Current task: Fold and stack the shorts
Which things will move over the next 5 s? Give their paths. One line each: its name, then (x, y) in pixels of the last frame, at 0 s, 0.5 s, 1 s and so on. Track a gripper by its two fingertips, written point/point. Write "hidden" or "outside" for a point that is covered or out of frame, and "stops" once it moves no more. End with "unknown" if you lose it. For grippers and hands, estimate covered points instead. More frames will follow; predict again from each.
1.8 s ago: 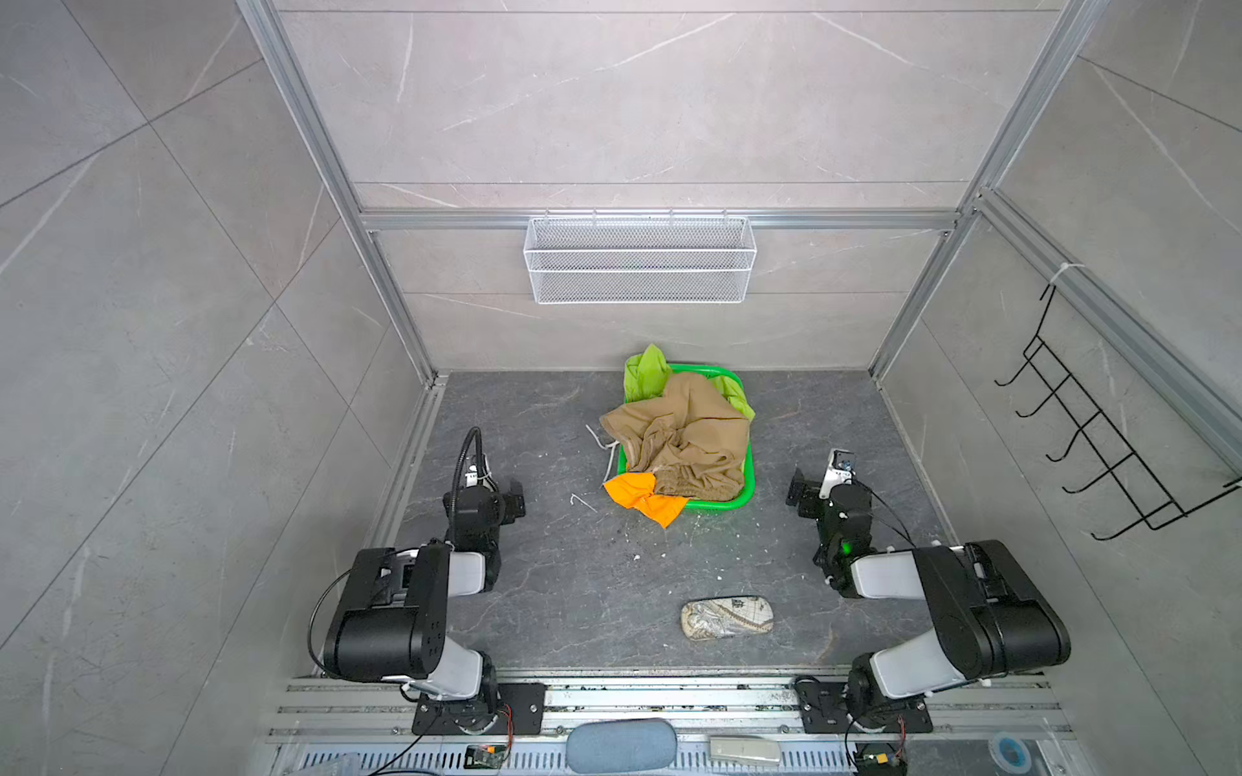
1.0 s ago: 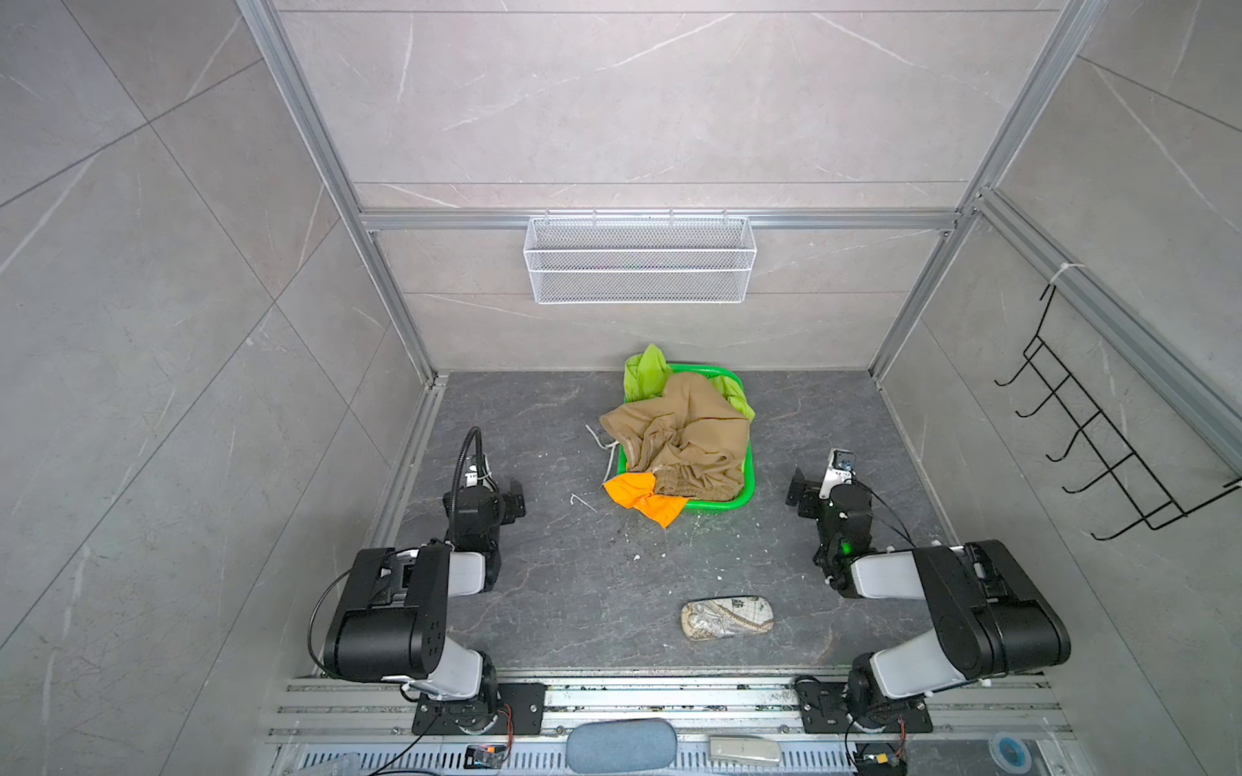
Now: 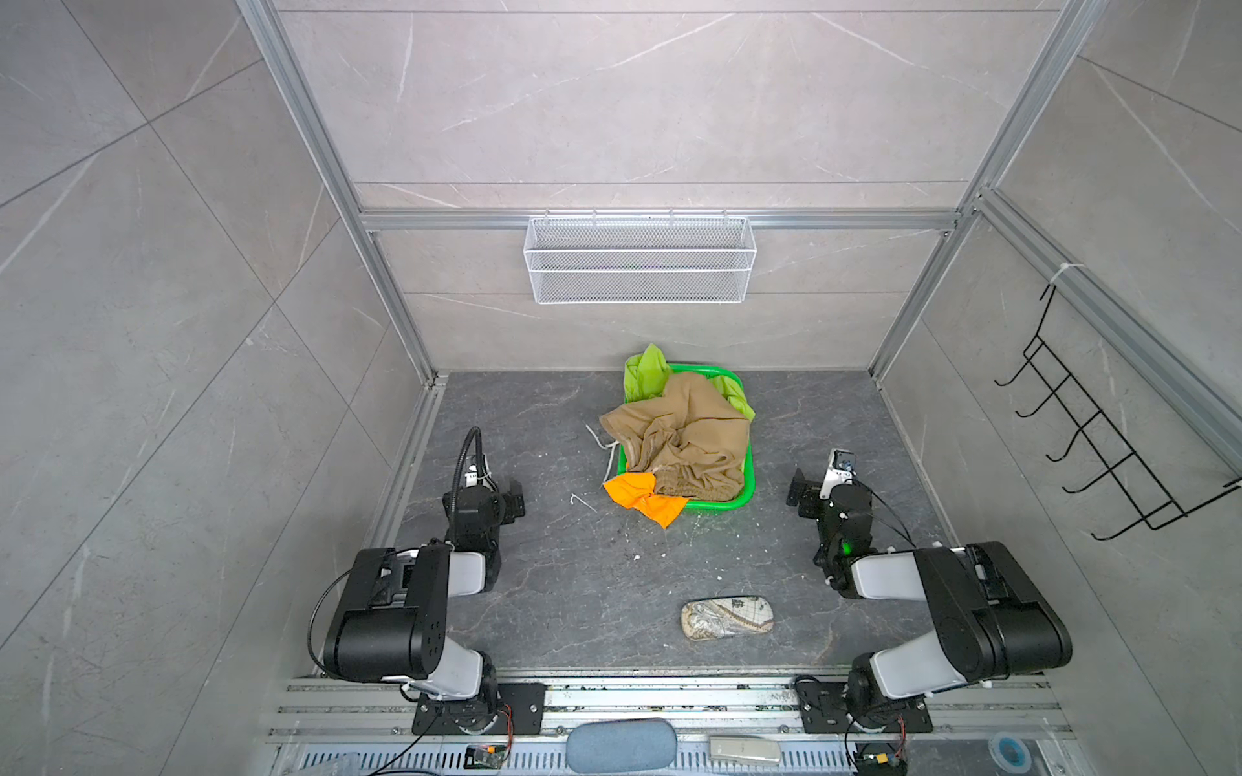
tan shorts: (683, 436) (683, 436) (683, 436) (719, 441) (753, 446) (777, 452) (786, 448) (794, 433) (848, 423) (863, 420) (859, 421)
green plastic basket: (687, 436) (687, 436) (687, 436) (719, 442) (751, 447) (777, 452) (778, 450) (788, 440) (839, 429) (850, 426) (851, 425)
lime green shorts: (687, 404) (687, 404) (687, 404) (720, 407) (753, 411) (777, 417) (778, 416) (782, 408) (835, 406) (846, 409) (848, 409)
orange shorts: (648, 487) (648, 487) (648, 487) (678, 488) (710, 491) (739, 499) (741, 497) (763, 491) (819, 480) (832, 474) (834, 473)
robot's left gripper: (464, 489)/(511, 481) (463, 440)/(512, 425) (560, 453)/(594, 431) (633, 429)/(662, 411) (699, 432)/(727, 413) (608, 419)/(642, 399) (595, 479)/(632, 461) (594, 479)/(631, 461) (604, 475)/(641, 458) (623, 453)/(661, 438) (666, 430)/(713, 439)
robot's right gripper: (798, 471)/(847, 479) (818, 443)/(867, 459) (758, 445)/(805, 456) (756, 470)/(802, 483) (780, 456)/(832, 470) (728, 446)/(781, 452) (695, 459)/(729, 459) (729, 469)/(740, 466) (788, 461)/(799, 458) (789, 460)/(819, 452) (848, 402)/(903, 423)

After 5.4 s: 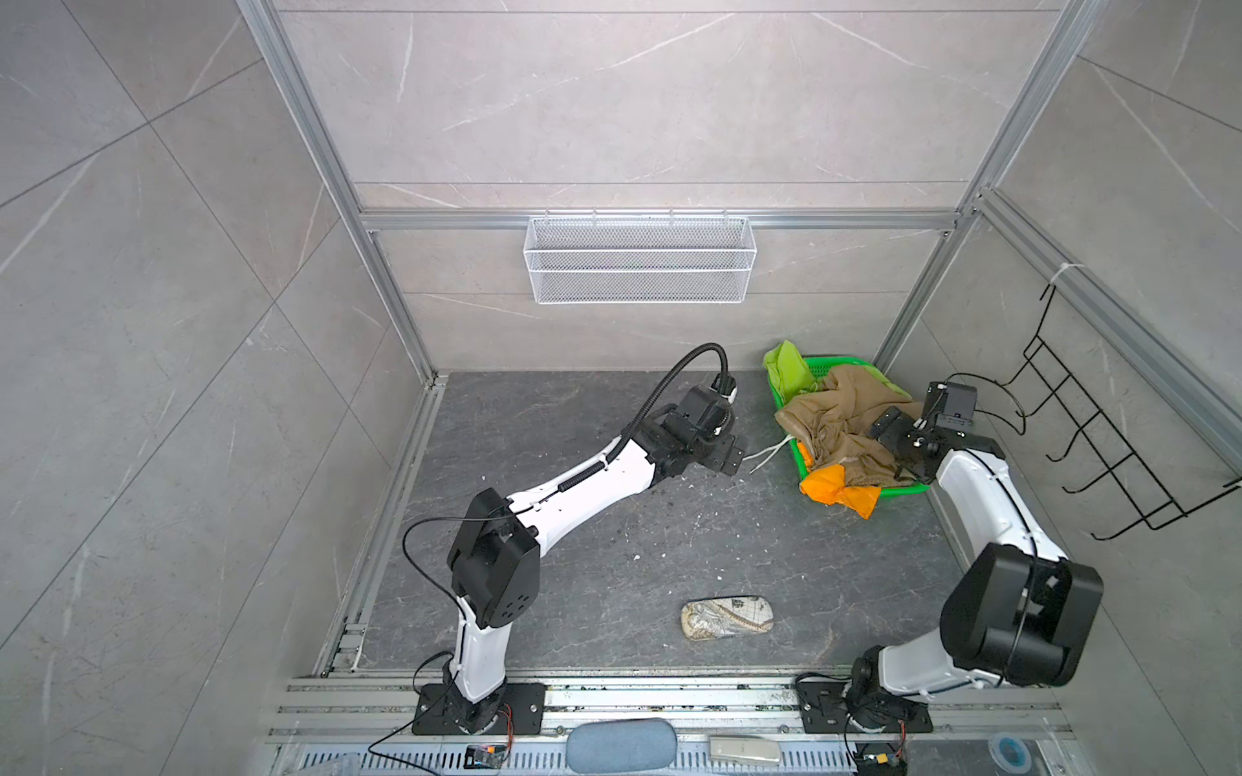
tan shorts: (852, 423) (850, 421) (773, 416) (652, 429) (621, 468) (628, 462) (636, 456) stops
robot's left gripper: (694, 425)/(740, 446) (685, 422)/(733, 441) (632, 428)/(687, 432) (524, 477)/(577, 459) (540, 512)/(589, 497) (569, 500)/(612, 483) (565, 529)/(607, 509) (577, 515)/(618, 496) (580, 516)/(621, 498) (613, 529)/(658, 526) (630, 528)/(650, 529)
robot's right gripper: (875, 427)/(912, 459) (879, 421)/(881, 423) (887, 280)/(889, 282) (648, 418)/(676, 428) (674, 513)/(717, 522) (673, 504)/(677, 504) (736, 436)/(755, 439) (723, 491)/(760, 503) (708, 482)/(726, 490) (724, 479)/(727, 480) (730, 484)/(732, 485)

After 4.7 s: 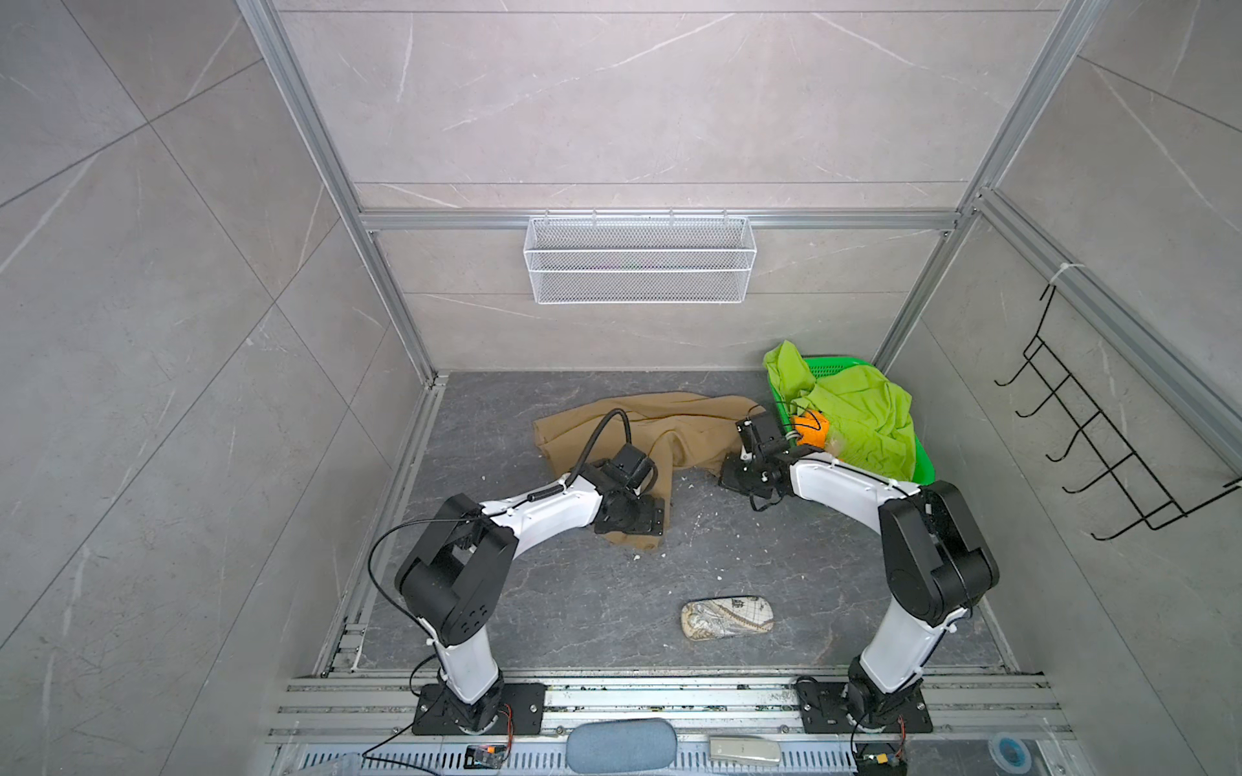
tan shorts: (639, 454) (642, 454) (644, 439) (650, 415) (661, 442) (666, 485) (666, 485) (666, 485) (666, 485) (664, 481) (644, 484)
robot's left gripper: (621, 524)/(661, 525) (643, 526)/(644, 526) (541, 431)/(542, 430) (482, 400)/(483, 400) (485, 434)/(499, 423) (514, 477)/(549, 446) (549, 548)/(584, 515) (555, 555)/(592, 531) (577, 537)/(583, 534) (522, 466)/(523, 465) (506, 475)/(506, 475)
robot's right gripper: (727, 479)/(729, 480) (731, 485)/(733, 486) (770, 421)/(772, 422) (804, 368)/(806, 369) (788, 398)/(791, 398) (772, 462)/(774, 463) (761, 462)/(764, 463) (760, 467)/(762, 468) (760, 467)/(762, 468) (776, 441)/(779, 442) (761, 449)/(762, 450)

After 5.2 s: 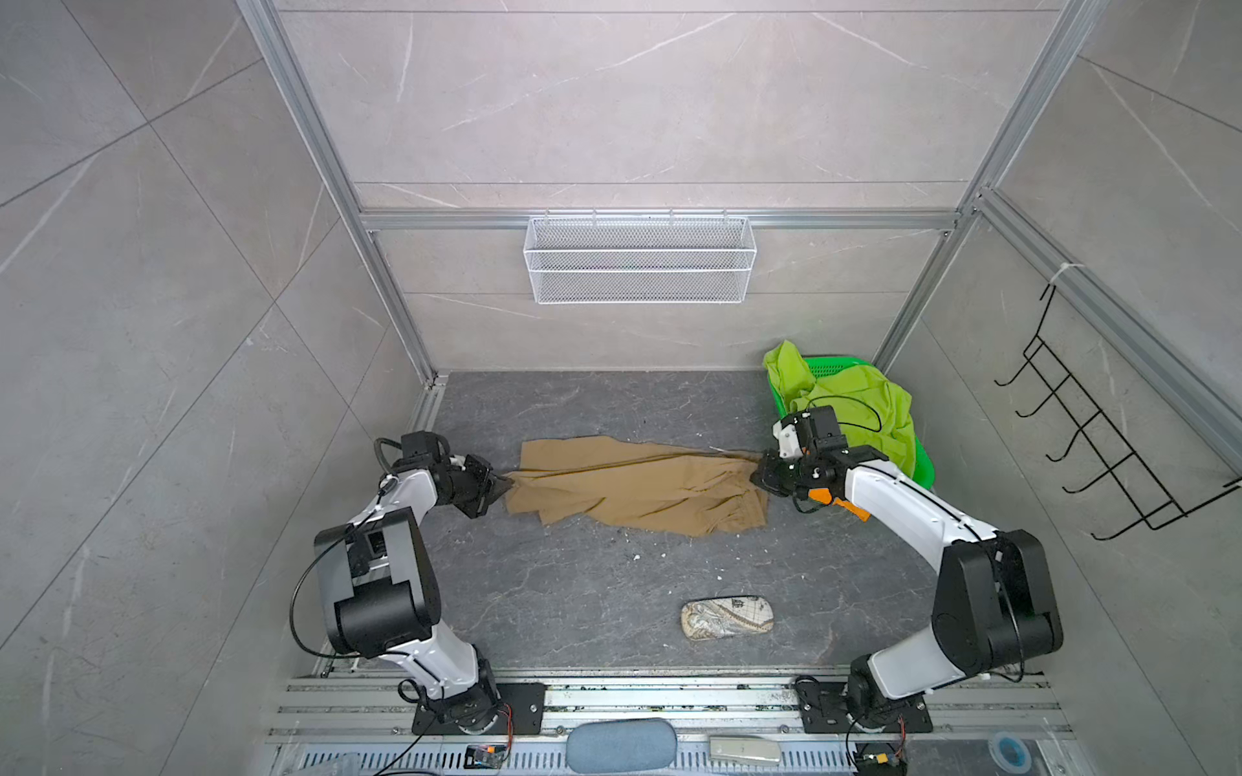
tan shorts: (637, 485) (637, 485) (637, 485) (637, 485) (637, 485) (640, 415) (623, 380) (618, 421) (631, 436) (669, 400) (704, 372)
robot's left gripper: (512, 484)/(513, 481) (521, 505)/(523, 477) (529, 524)/(528, 496) (523, 509)/(523, 496) (510, 471)/(510, 471) (470, 374)/(471, 374) (389, 288)/(389, 287) (448, 308)/(448, 307) (508, 312)/(508, 311) (512, 363)/(512, 363) (558, 424)/(558, 424)
robot's right gripper: (751, 478)/(753, 479) (745, 476)/(747, 476) (742, 476)/(744, 477) (743, 475)/(745, 476) (745, 467)/(746, 468) (773, 344)/(774, 344) (879, 301)/(880, 300) (744, 366)/(746, 367) (749, 391)/(750, 392) (757, 388)/(759, 389) (743, 256)/(745, 256)

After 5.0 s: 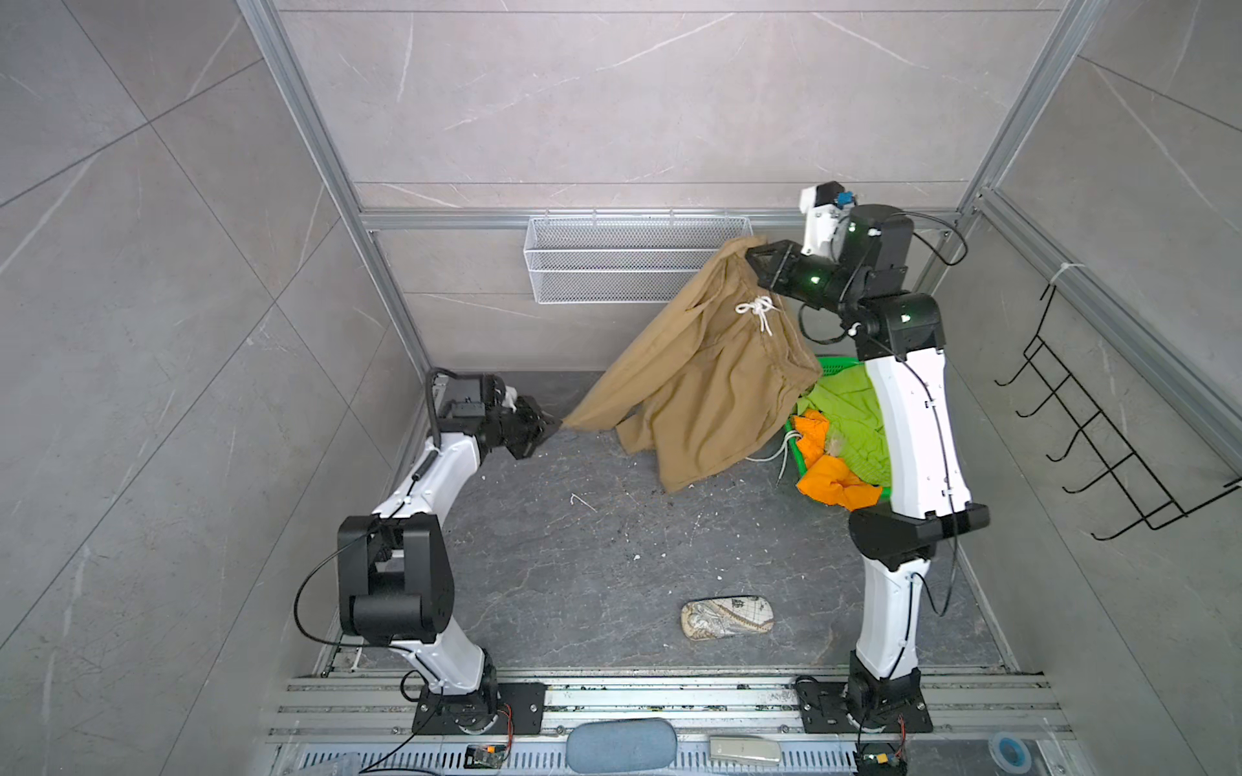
tan shorts: (704, 372) (631, 446) (619, 450) (620, 450) (628, 448) (650, 444) (679, 444) (664, 454) stops
robot's left gripper: (558, 424)/(558, 424) (471, 450)/(477, 423) (534, 440)/(560, 406) (581, 485)/(615, 458) (581, 511)/(615, 484) (607, 478)/(641, 455) (533, 459)/(550, 419) (546, 506)/(553, 461) (549, 498)/(567, 468) (553, 517)/(575, 505) (561, 506)/(581, 499)
robot's right gripper: (743, 255)/(745, 256) (588, 463)/(590, 462) (650, 458)/(684, 458) (667, 451)/(693, 459) (672, 447)/(680, 450) (721, 421)/(723, 421) (580, 486)/(582, 487) (573, 466)/(592, 472) (660, 451)/(701, 464) (687, 465)/(724, 482) (690, 466)/(726, 484)

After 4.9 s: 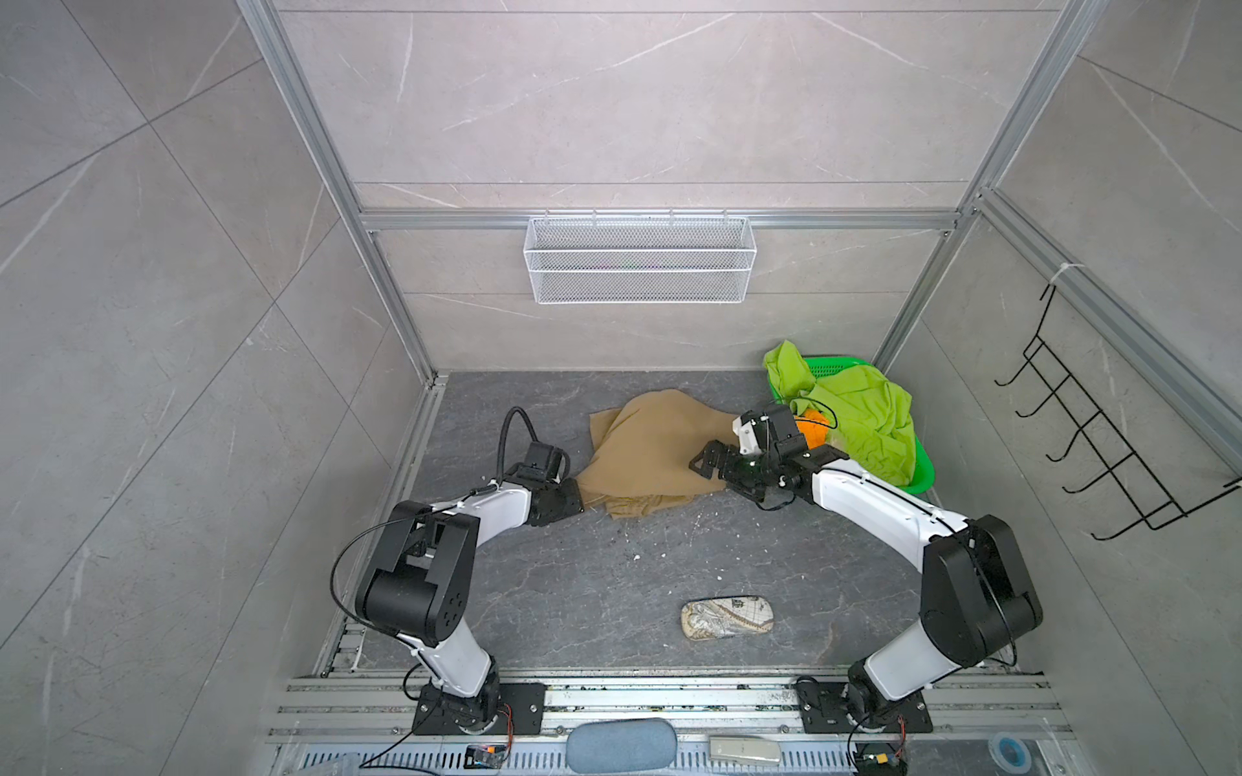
tan shorts: (662, 454) (662, 452) (646, 450) (629, 452) (651, 394) (681, 379) (640, 462) (637, 417) (637, 402) (644, 408) (650, 413)
robot's left gripper: (559, 509)/(581, 502) (568, 491)/(569, 490) (550, 448)/(551, 448) (532, 436)/(533, 436) (498, 347)/(499, 347) (466, 291)/(468, 291) (509, 377)/(510, 376) (498, 376)/(500, 376) (480, 348)/(481, 347) (415, 276)/(417, 276) (489, 320)/(490, 319)
robot's right gripper: (690, 465)/(726, 483) (704, 468)/(739, 489) (714, 487)/(739, 510) (724, 466)/(726, 468) (810, 329)/(811, 330) (898, 248)/(899, 249) (752, 341)/(753, 341) (735, 325)/(737, 326) (756, 297)/(758, 298) (895, 209)/(895, 209) (799, 260)/(800, 261)

